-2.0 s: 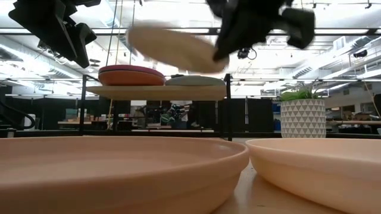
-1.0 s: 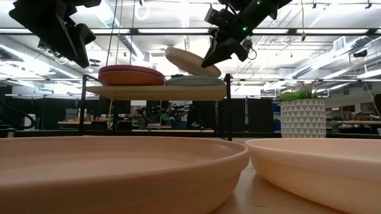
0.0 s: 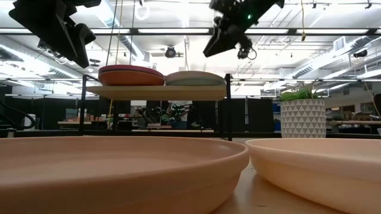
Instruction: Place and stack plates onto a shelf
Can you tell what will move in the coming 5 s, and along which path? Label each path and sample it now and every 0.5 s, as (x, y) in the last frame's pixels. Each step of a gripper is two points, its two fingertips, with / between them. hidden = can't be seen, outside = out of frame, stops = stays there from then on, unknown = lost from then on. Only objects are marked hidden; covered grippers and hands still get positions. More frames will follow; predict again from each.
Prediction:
peach plate: (357, 171) (357, 171) (357, 171) (357, 171) (358, 165) (313, 115) (214, 30) (196, 47) (193, 72) (193, 75) (193, 75)
robot's left gripper: (86, 67)/(76, 60) (95, 65)/(86, 58) (102, 57)/(95, 49) (102, 57)/(94, 50) (101, 58)/(93, 50) stops
robot's right gripper: (205, 57)/(204, 54) (202, 59)/(200, 57) (245, 63)/(235, 69) (306, 138)/(289, 140) (297, 150)/(289, 149) (268, 100)/(267, 100) (215, 35)/(215, 36) (203, 50)/(203, 50) (206, 77)/(207, 78) (204, 51)/(205, 54) (211, 41)/(208, 45)

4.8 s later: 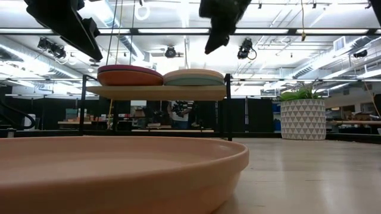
salmon pink plate: (98, 176) (98, 176) (98, 176) (98, 176) (95, 176) (79, 157) (94, 39) (154, 44) (193, 55) (192, 71) (192, 71)
robot's left gripper: (100, 59)/(93, 51) (100, 59)/(93, 51) (99, 94)/(95, 84) (94, 135)/(93, 125) (92, 153)/(88, 153) (102, 145)/(101, 145) (138, 67)/(138, 67) (173, 35)/(173, 35) (176, 63)/(177, 63) (180, 69)/(183, 67) (190, 44)/(186, 37)
robot's right gripper: (206, 50)/(205, 53) (219, 59)/(214, 63) (263, 108)/(257, 108) (265, 79)/(261, 77) (262, 69)/(259, 69) (267, 75)/(264, 74) (269, 49)/(267, 49) (265, 27)/(264, 28) (263, 21)/(261, 23) (263, 21)/(261, 23) (293, 46)/(287, 50)

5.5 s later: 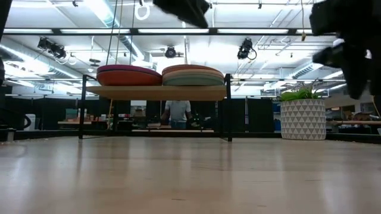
blue plate: hidden hidden hidden (361, 107) (264, 29) (193, 22) (149, 24) (167, 39) (177, 46) (181, 45) (182, 43)
robot's left gripper: (205, 26)/(197, 20) (194, 65)/(184, 61) (182, 75)/(171, 73) (158, 42)/(149, 41) (136, 29)/(122, 28) (121, 39)/(112, 36) (116, 47)/(111, 44) (131, 4)/(132, 11) (149, 22)/(143, 41) (156, 33)/(147, 50) (156, 39)/(152, 45)
robot's right gripper: (374, 94)/(356, 97) outside/(371, 124) outside (352, 116)/(351, 116) (249, 43)/(249, 43) (204, 29)/(204, 30) (167, 34)/(167, 34) (184, 49)/(184, 49) (192, 54)/(192, 55) (198, 54)/(198, 55) (196, 51)/(197, 51)

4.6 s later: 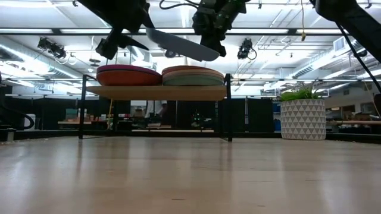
blue plate: (182, 45) (182, 41) (182, 35) (165, 37) (138, 43) (125, 43) (128, 59) (129, 61) (129, 64) (129, 68) (129, 69)
robot's left gripper: (156, 34)/(148, 49) (156, 39)/(153, 44) (158, 40)/(156, 42) (154, 37)/(153, 39) (122, 50)/(122, 51) (115, 42)/(115, 42) (112, 66)/(111, 67) (117, 60)/(112, 66) (127, 46)/(123, 49) (142, 29)/(135, 24) (125, 35)/(118, 29)
robot's right gripper: (198, 54)/(198, 55) (196, 50)/(197, 51) (198, 44)/(199, 49) (215, 23)/(216, 28) (228, 0)/(229, 7) (225, 6)/(226, 12) (224, 4)/(226, 10) (225, 4)/(226, 10) (225, 3)/(226, 10) (222, 23)/(223, 28) (216, 21)/(216, 27)

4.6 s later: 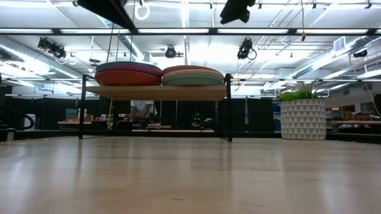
robot's left gripper: (135, 31)/(128, 26) (124, 39)/(118, 34) (125, 38)/(119, 34) (126, 43)/(121, 40) (105, 44)/(101, 40) (96, 35)/(91, 32) (89, 47)/(82, 44) (82, 37)/(73, 33) stops
robot's right gripper: (221, 18)/(221, 24) (217, 23)/(217, 29) (240, 33)/(240, 38) (260, 31)/(259, 35) (273, 31)/(271, 35) (279, 42)/(278, 45) (285, 39)/(282, 42) (281, 43)/(280, 46) stops

